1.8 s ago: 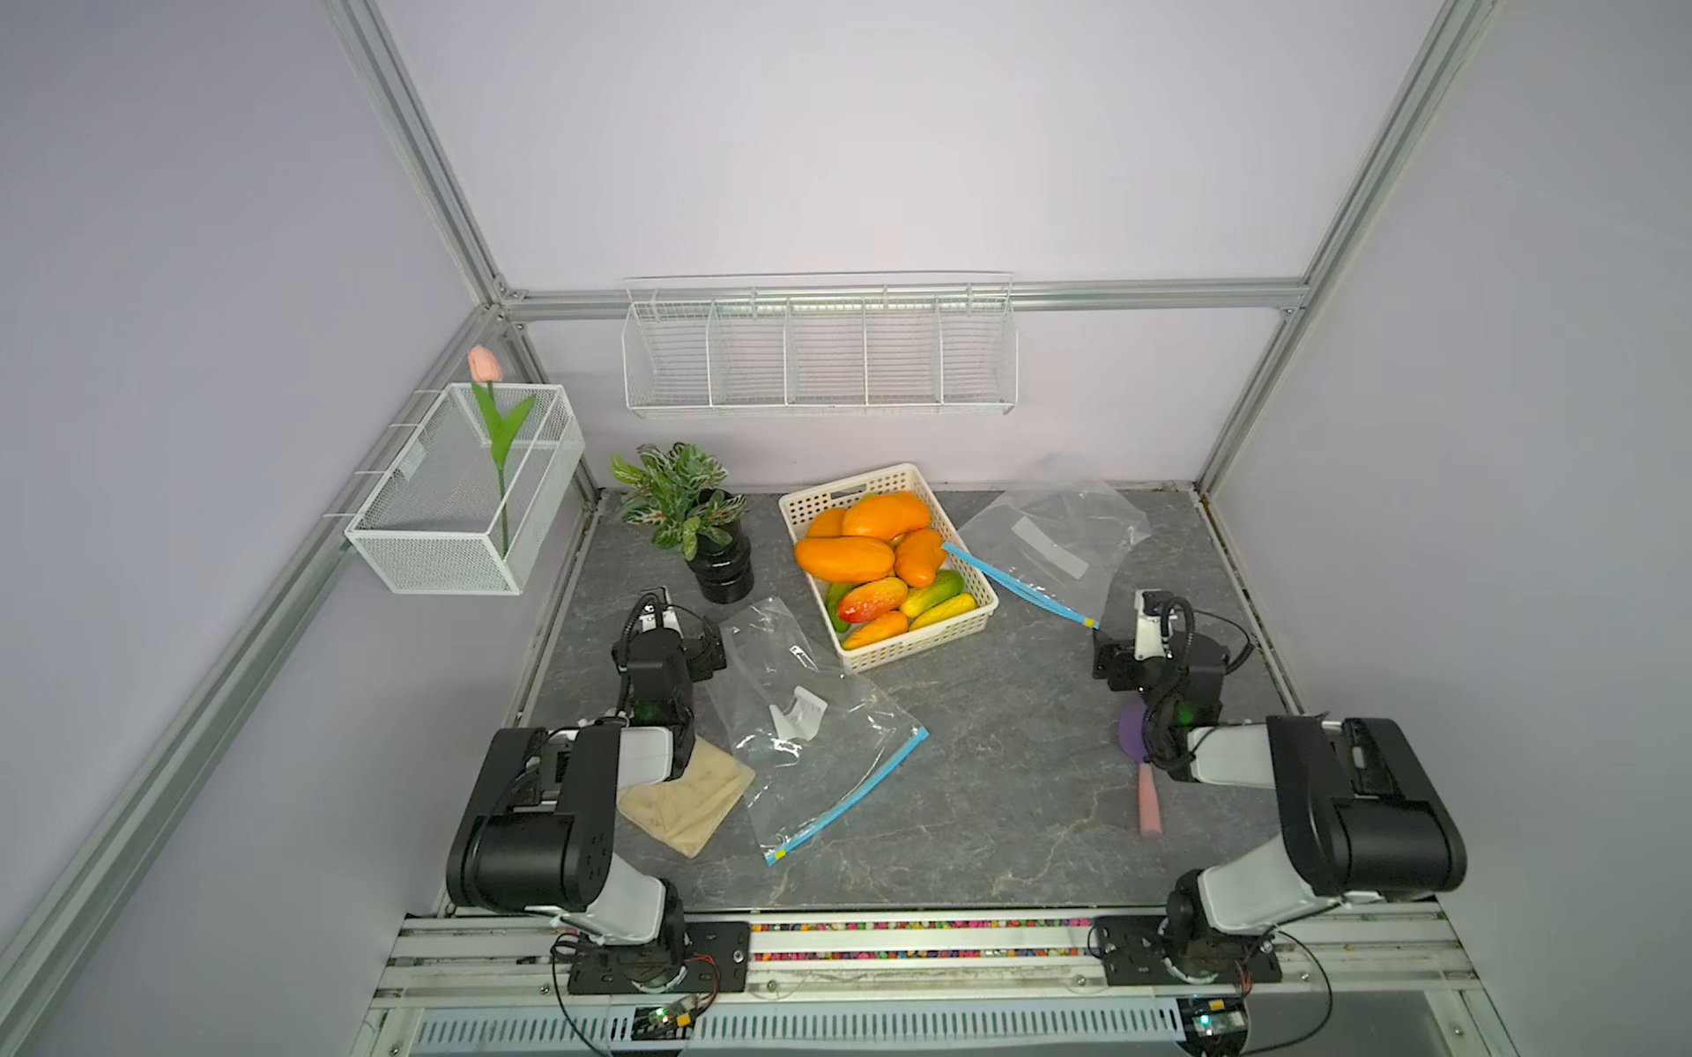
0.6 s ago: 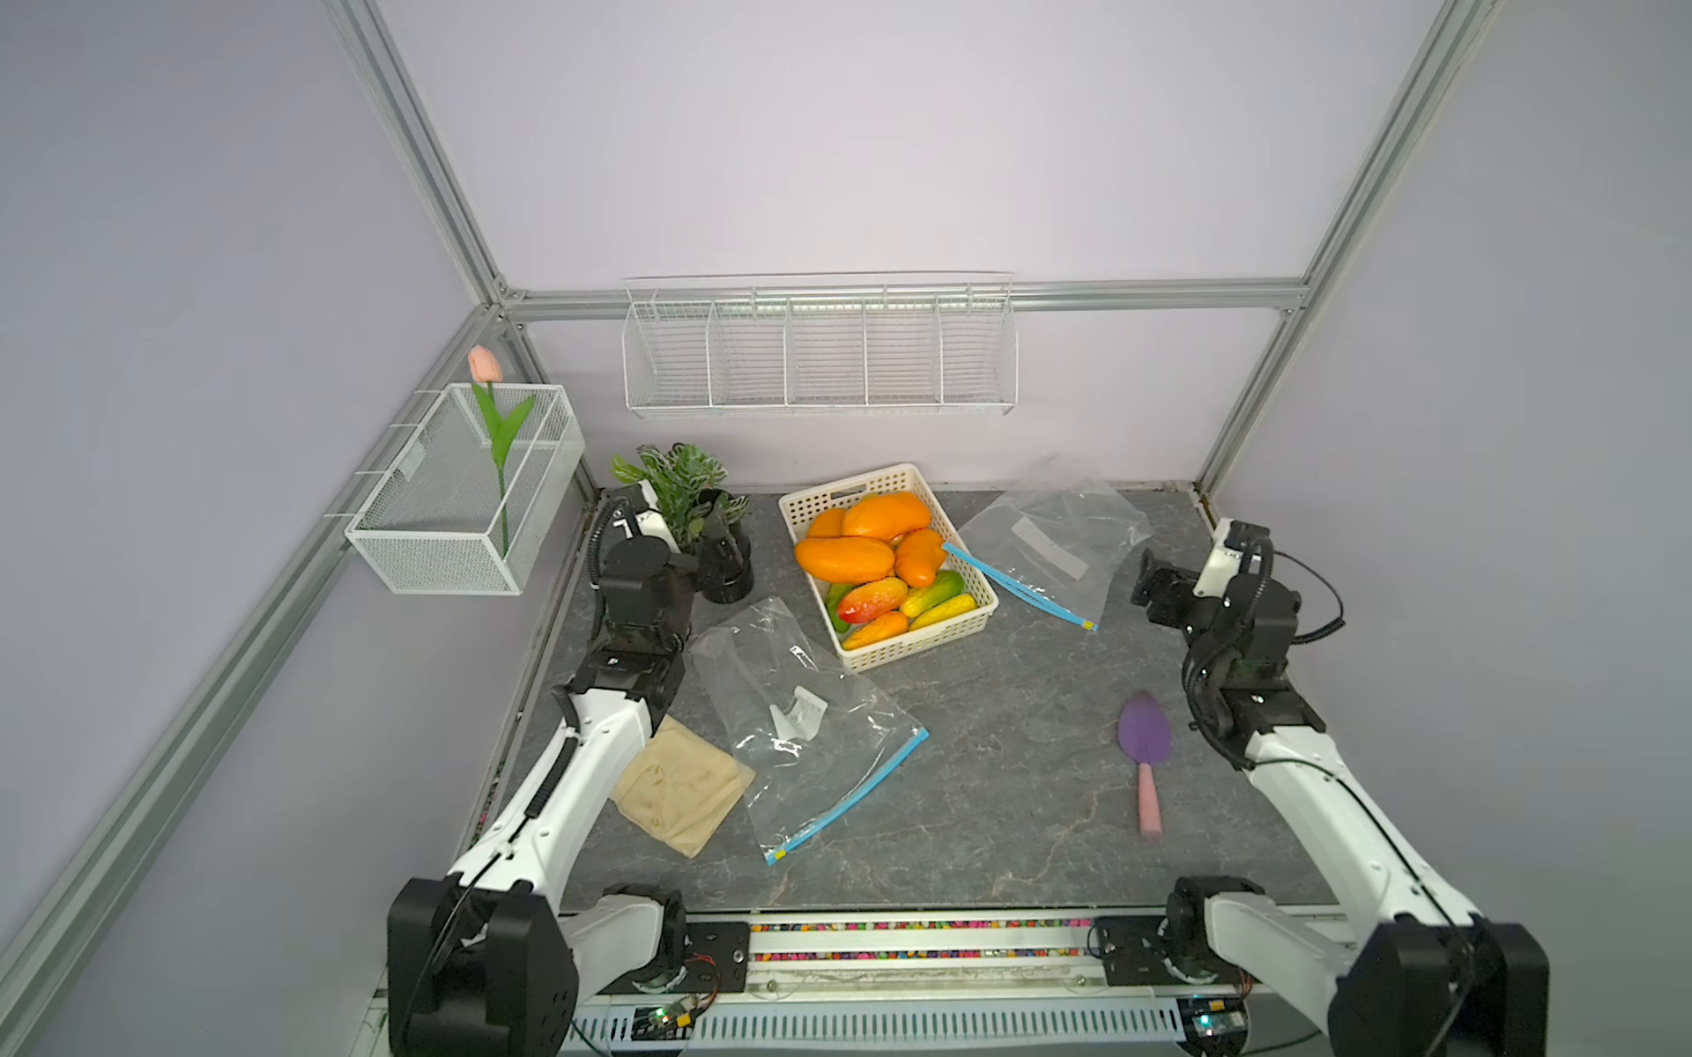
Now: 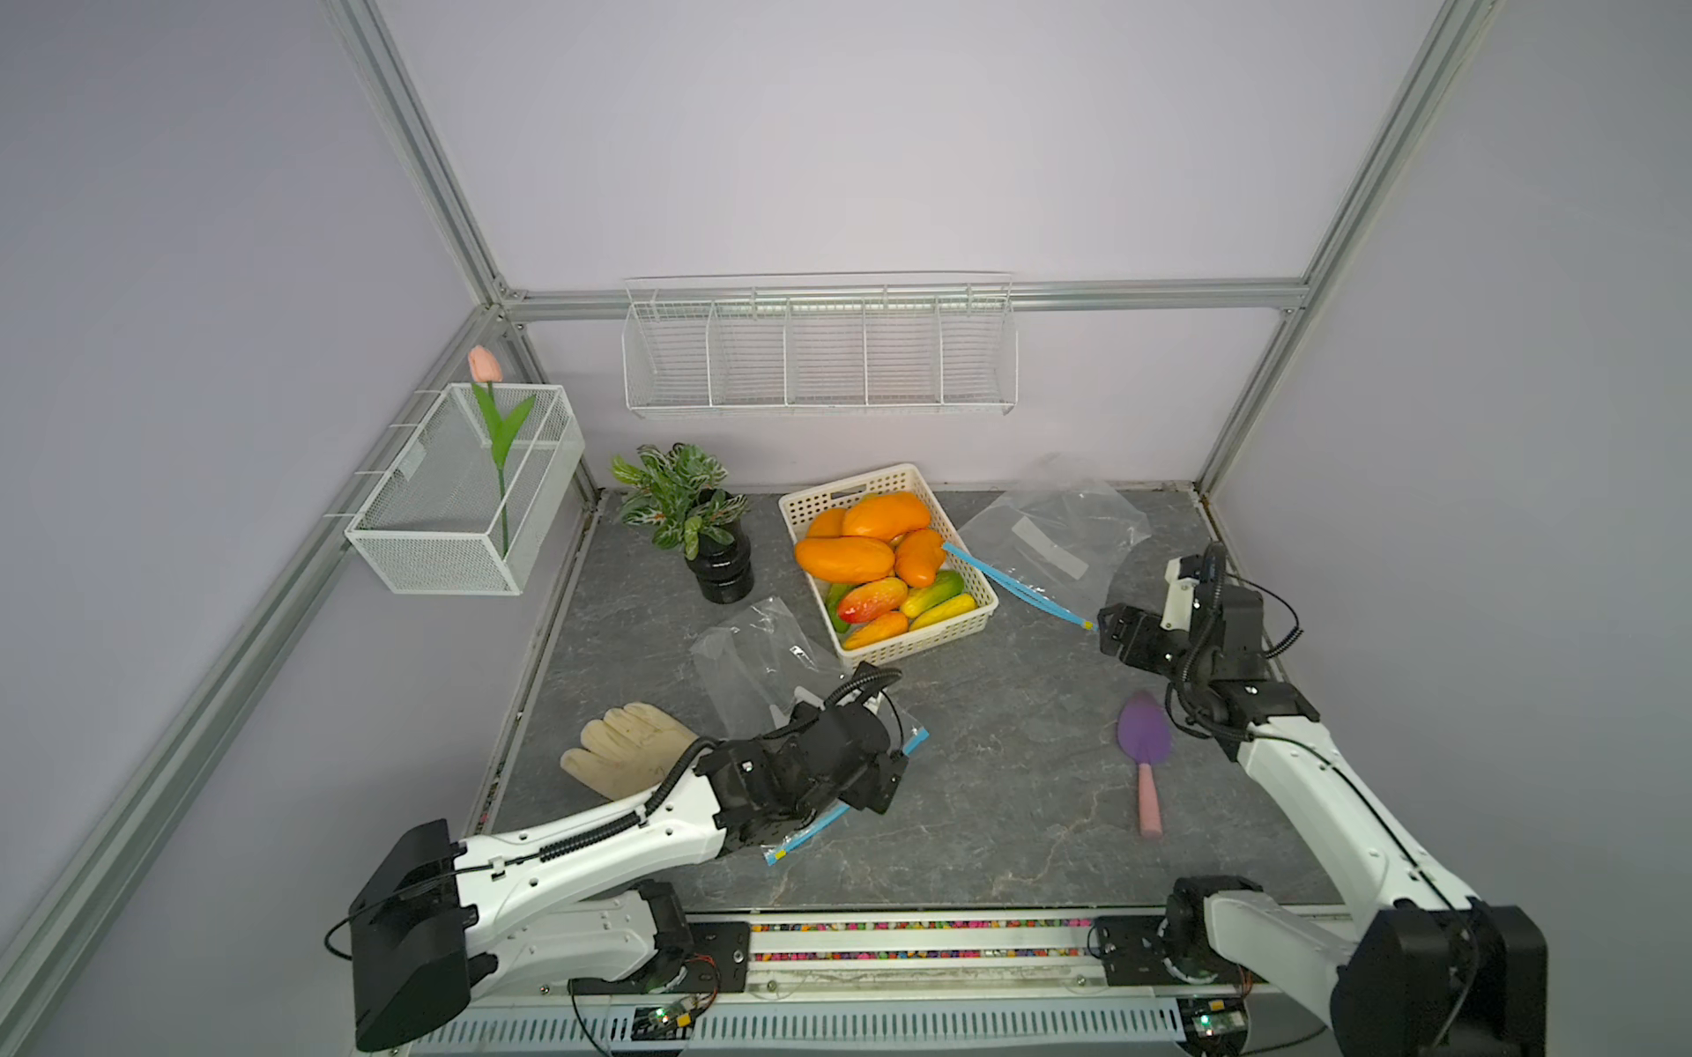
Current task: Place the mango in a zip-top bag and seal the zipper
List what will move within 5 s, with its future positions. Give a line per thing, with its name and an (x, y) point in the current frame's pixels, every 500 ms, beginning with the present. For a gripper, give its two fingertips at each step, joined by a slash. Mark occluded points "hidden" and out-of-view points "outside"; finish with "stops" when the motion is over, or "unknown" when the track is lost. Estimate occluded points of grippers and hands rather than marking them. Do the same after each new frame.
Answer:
clear zip-top bag with blue zipper: (801, 724) (801, 724) (785, 713) (783, 711) (780, 711) (773, 709) (767, 703) (777, 666) (798, 663) (793, 650) (742, 668)
robot's left gripper: (830, 721)/(896, 756) (823, 751)/(885, 789) (829, 746)/(853, 758) (813, 728)/(848, 739) (803, 746)/(860, 770) (832, 743)/(851, 750) (851, 709)/(853, 710) (862, 650)/(864, 650) (869, 643)/(871, 643) (818, 643)/(819, 643) (794, 653)/(795, 653)
robot's right gripper: (1101, 614)/(1154, 630) (1097, 620)/(1149, 636) (1095, 619)/(1147, 635) (1083, 618)/(1131, 633) (1077, 622)/(1124, 636) (1076, 622)/(1123, 636) (1038, 626)/(1079, 637) (903, 679)/(930, 671) (882, 660)/(892, 658) (892, 654)/(901, 654) (880, 587)/(920, 564)

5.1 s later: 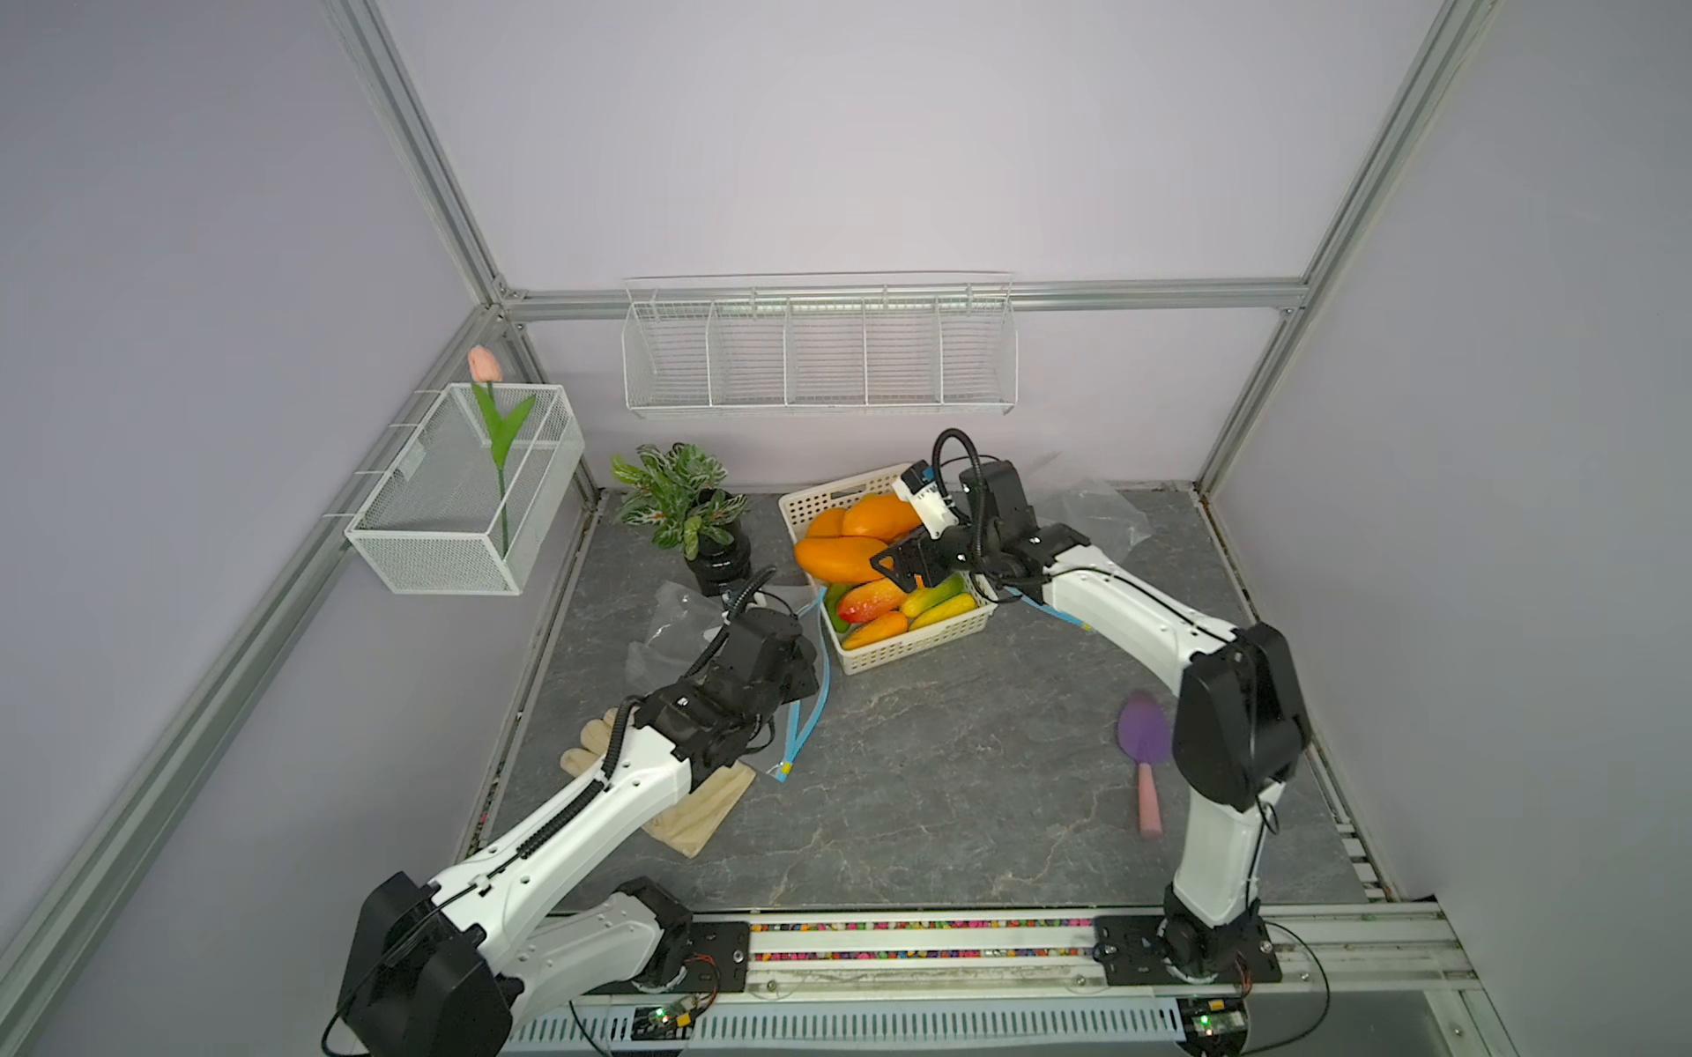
clear zip-top bag with blue zipper: (732, 671) (710, 678) (704, 677) (714, 662) (761, 628) (790, 608) (805, 608) (812, 619) (830, 622) (825, 628) (785, 640)
orange mango: (846, 558) (842, 558) (834, 555) (839, 546) (881, 536) (890, 576) (887, 620) (888, 630) (860, 646) (822, 661) (769, 674)
robot's left gripper: (791, 654)/(793, 654) (768, 658)/(769, 657) (762, 656)/(763, 655) (767, 641)/(768, 641) (797, 594)/(798, 594) (821, 567)/(822, 567) (835, 569)/(836, 568) (853, 590)/(855, 589) (867, 593)/(868, 592) (829, 579)/(830, 578) (790, 599)/(791, 599)
robot's right gripper: (871, 562)/(908, 537) (854, 579)/(884, 546) (829, 575)/(858, 536) (837, 566)/(863, 536) (888, 531)/(923, 504) (882, 621)/(907, 593) (871, 640)/(900, 619) (862, 624)/(893, 618) (854, 590)/(891, 604) (884, 567)/(923, 573) (878, 545)/(922, 530)

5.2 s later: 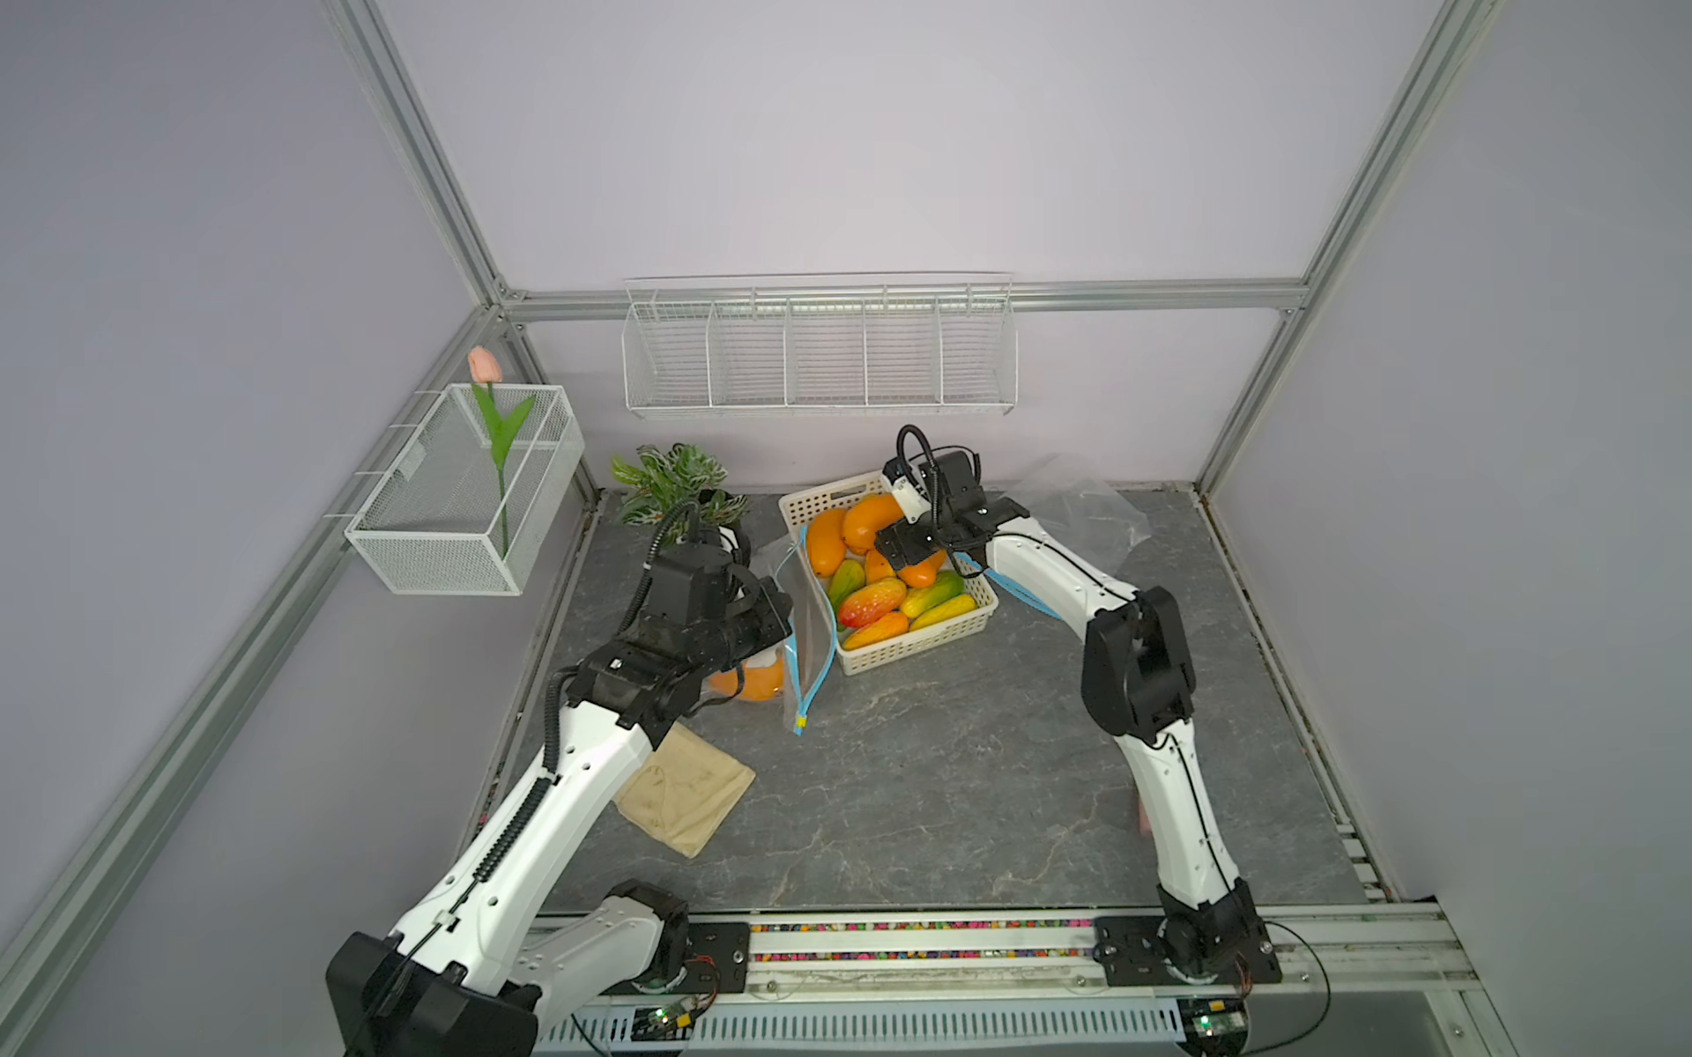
clear zip-top bag with blue zipper: (769, 645) (769, 650) (767, 650) (768, 650) (770, 649) (772, 648) (780, 632) (782, 632) (788, 628) stops
orange mango: (920, 558) (920, 558) (920, 558) (920, 558) (919, 557) (918, 555) (904, 537) (862, 583) (857, 590) (863, 600) (852, 619)
robot's left gripper: (787, 602)/(788, 601) (788, 613)/(790, 612) (789, 614)/(790, 614) (790, 614)/(791, 613) (794, 613)/(795, 612) (798, 614)/(799, 614) (810, 585)/(811, 584) (815, 584)/(816, 583) (806, 581)/(808, 580) (838, 590)/(839, 589) (829, 579)/(830, 578)
robot's right gripper: (878, 544)/(918, 520) (869, 528)/(901, 499) (869, 548)/(903, 515) (893, 557)/(944, 547) (887, 570)/(940, 569) (906, 571)/(939, 569) (899, 576)/(926, 562) (867, 637)/(879, 615) (874, 647)/(888, 625) (858, 623)/(877, 609) (831, 588)/(865, 584)

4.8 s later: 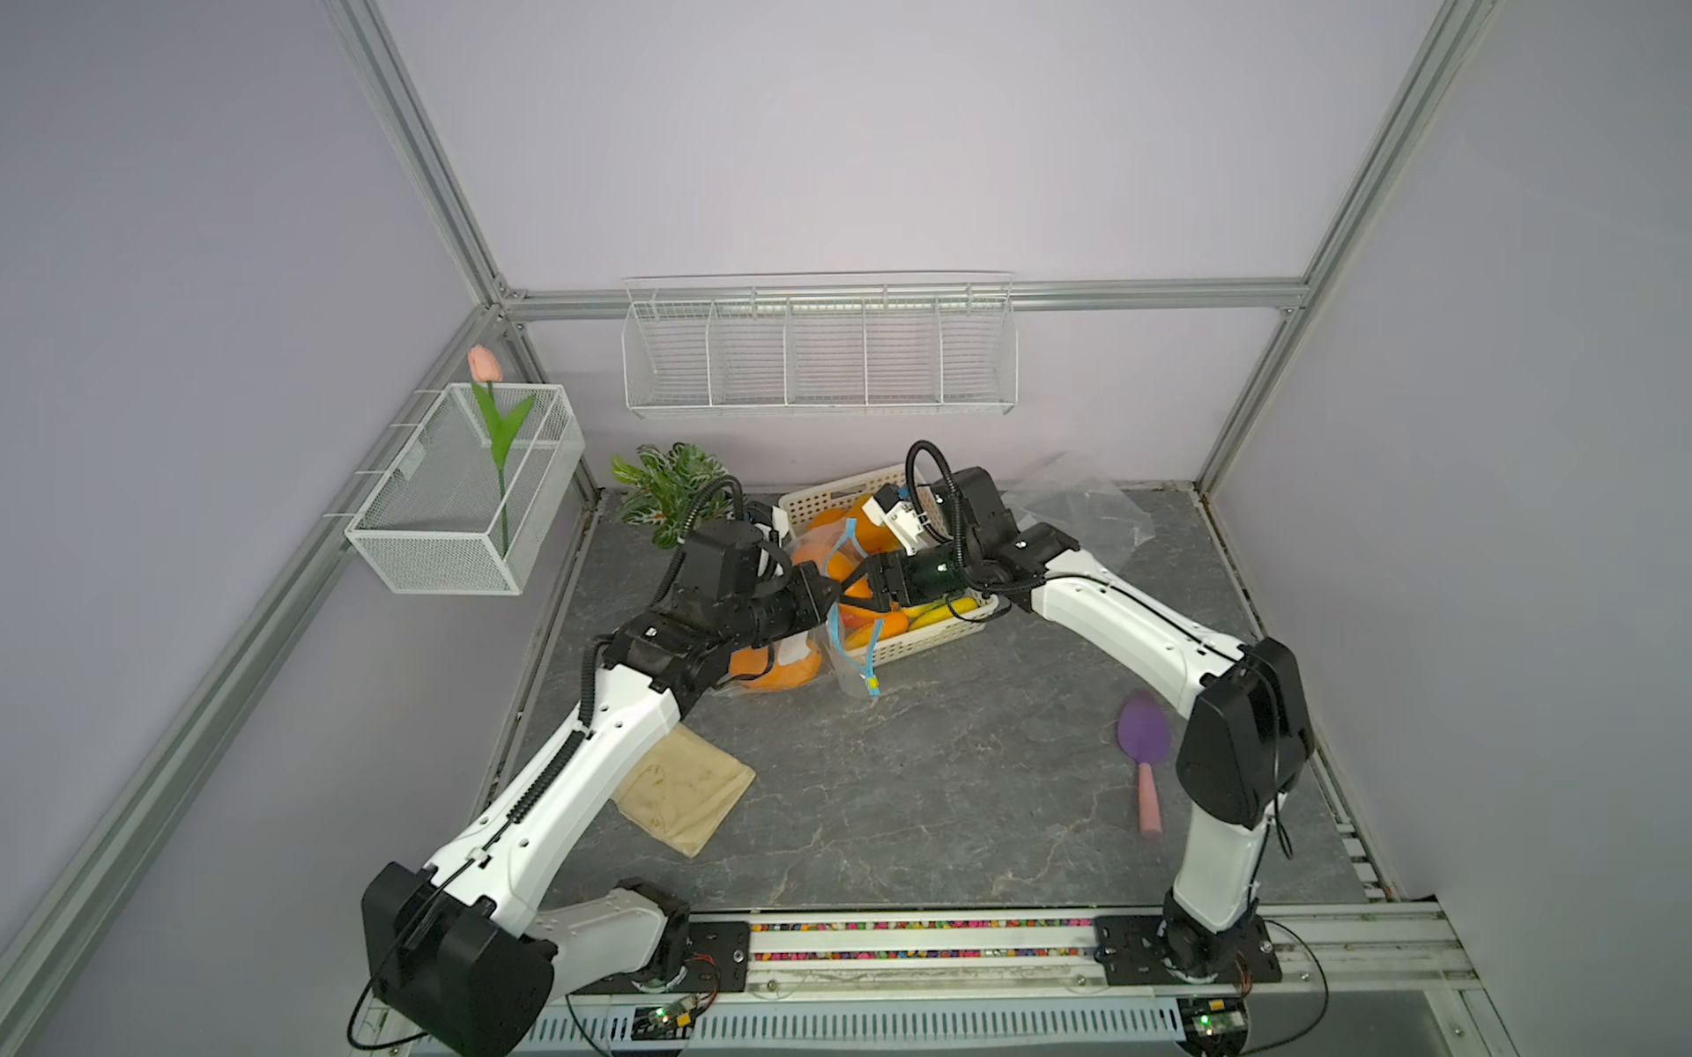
orange mango: (775, 663) (760, 662) (745, 661) stops
orange mango: (864, 605) (827, 647) (790, 689) (781, 697) stops
red-yellow mango: hidden hidden (872, 600) (872, 600) (868, 598) (874, 577) (882, 553) (823, 586) (791, 636) stops
robot's left gripper: (836, 589)/(838, 588) (798, 568)/(799, 567) (772, 564)/(773, 564) (768, 575)/(769, 574) (767, 575)/(768, 574) (768, 577)/(769, 576) (777, 574)/(777, 573) (780, 560)/(781, 559) (768, 562)/(769, 562) stops
robot's right gripper: (835, 596)/(865, 592) (880, 562)/(921, 551) (887, 607)/(930, 607) (852, 603)/(893, 601) (856, 601)/(879, 600) (885, 559)/(906, 554) (887, 560)/(904, 550) (825, 581)/(849, 557) (885, 543)/(928, 529) (880, 572)/(921, 577) (870, 560)/(915, 565)

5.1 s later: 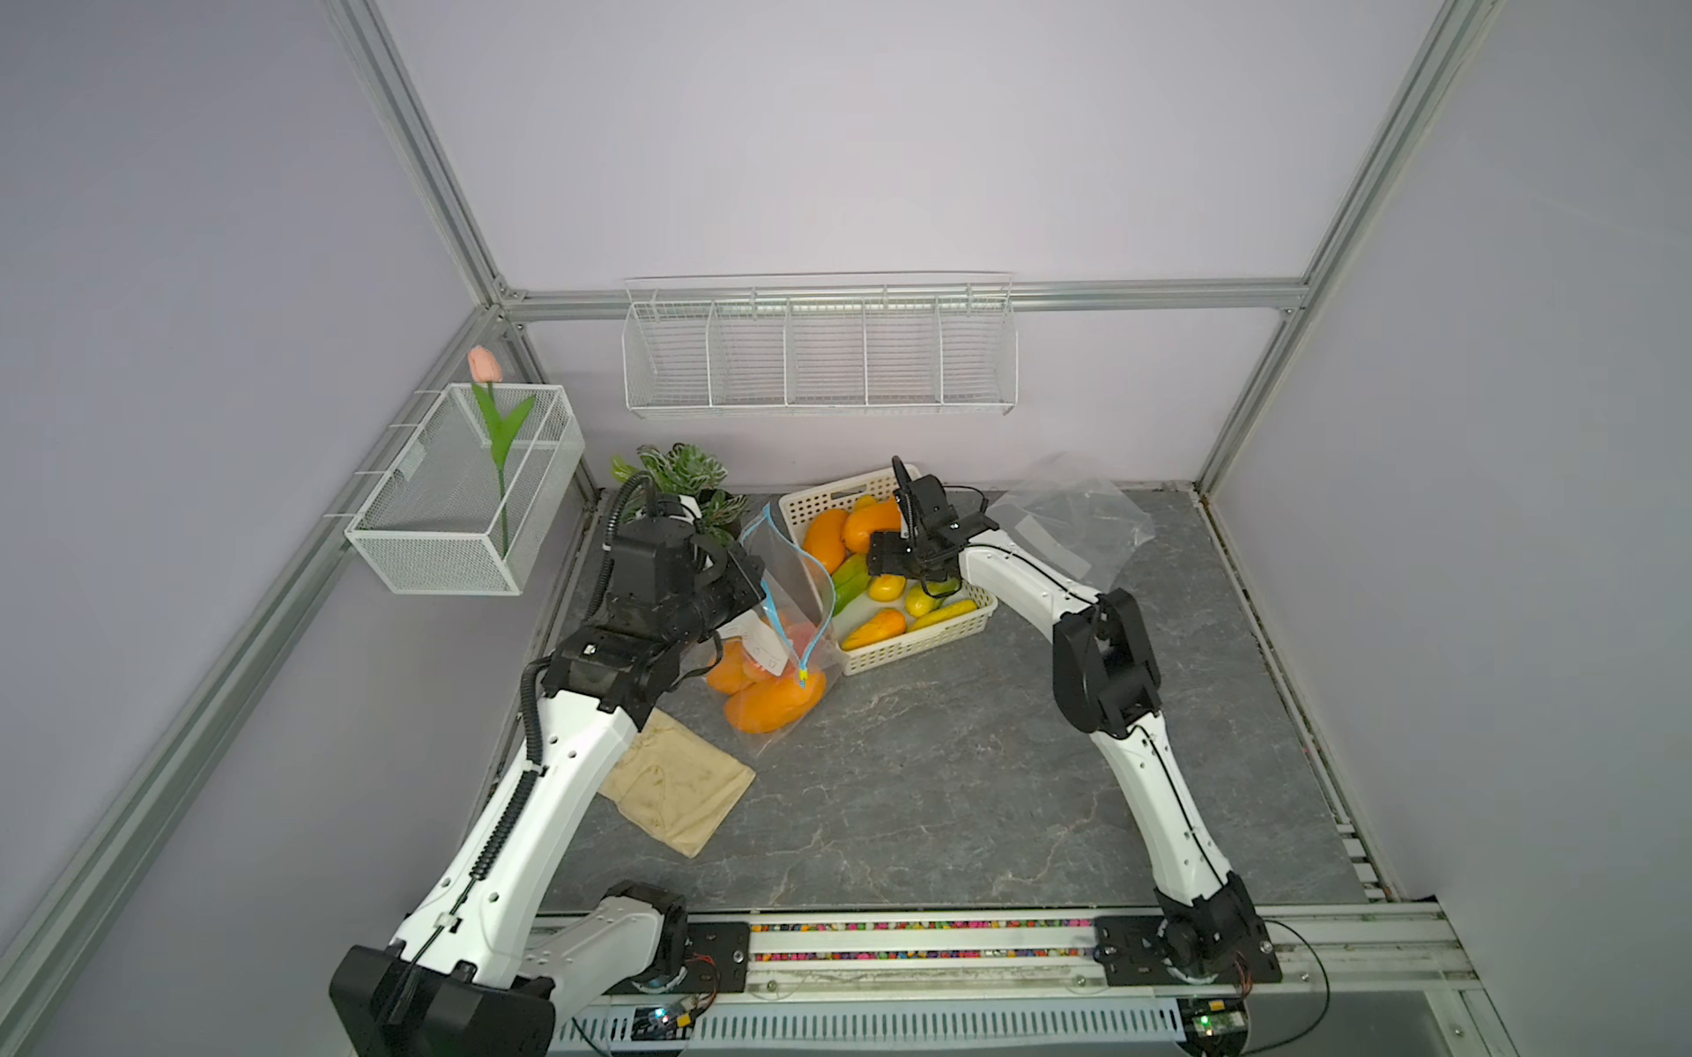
yellow-orange mango: (891, 573) (899, 576) (900, 548) (834, 541) (822, 577) (790, 613) (752, 625) (726, 638) stops
large orange mango: (883, 523) (880, 526) (884, 528) (891, 543) (893, 551) (894, 558) (894, 564) (894, 565) (894, 565) (894, 565) hidden
robot's right gripper: (870, 560)/(915, 565) (881, 570)/(906, 569) (894, 527)/(920, 526) (816, 536)/(835, 519) (787, 582)/(822, 551) (804, 560)/(832, 530) (850, 560)/(894, 545) (838, 589)/(877, 588) (858, 556)/(897, 552) (849, 584)/(883, 590) (837, 595)/(868, 596)

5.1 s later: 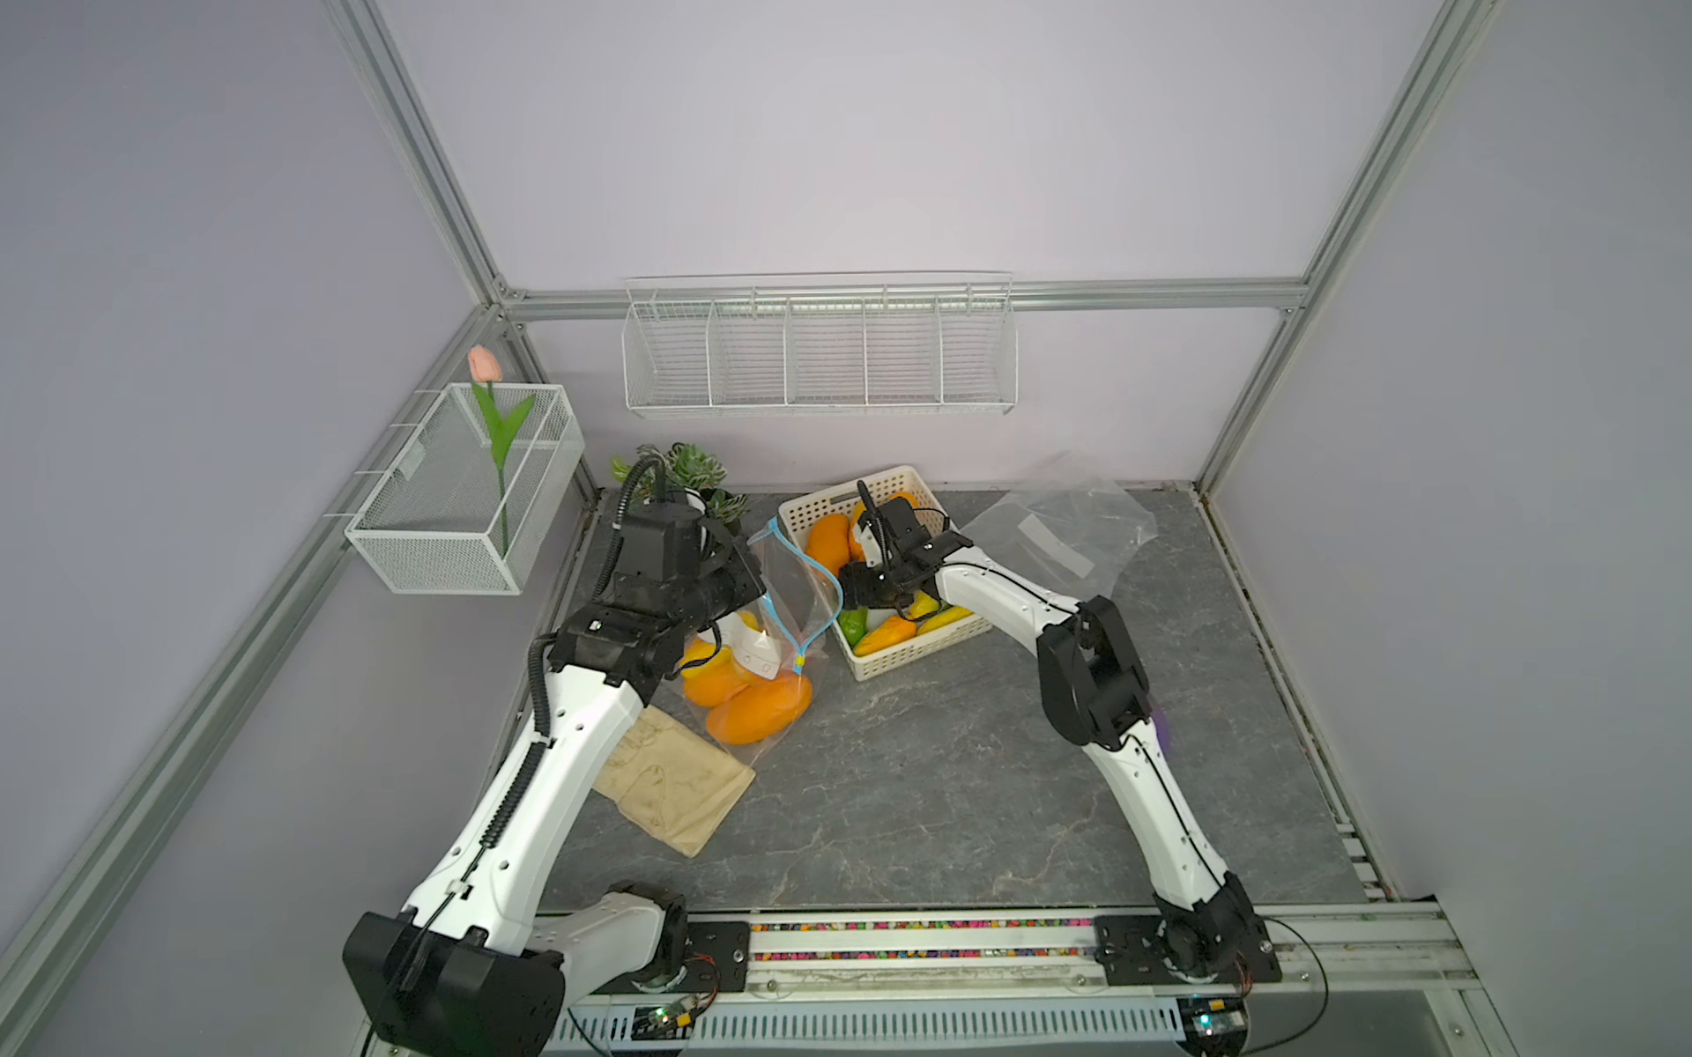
orange mango: (722, 676) (722, 676) (722, 676) (722, 676) (723, 675) (726, 672) (727, 671) (727, 671) (727, 671) (738, 661) (747, 645)
yellow-orange mango: (719, 647) (719, 647) (719, 647) (719, 647) (719, 646) (719, 643) (719, 642) (719, 642) (719, 642) (730, 629) (736, 618)
green-yellow mango: (854, 608) (869, 588) (841, 527) (814, 572) (785, 614) (783, 615) (783, 616) (783, 616) (783, 616) (789, 609) (791, 601)
green-yellow mango: (936, 595) (942, 595) (944, 595) hidden hidden (944, 595) (945, 589) (946, 580) (932, 530) (837, 550) (816, 577)
robot's right gripper: (836, 597)/(869, 596) (854, 584)/(878, 582) (847, 491)/(868, 484) (801, 550)/(822, 534) (834, 549)/(870, 526) (922, 577)/(960, 581) (921, 593)/(961, 597) (925, 589)/(948, 592) (927, 545)/(950, 546) (820, 567)/(834, 552) (816, 601)/(849, 563)

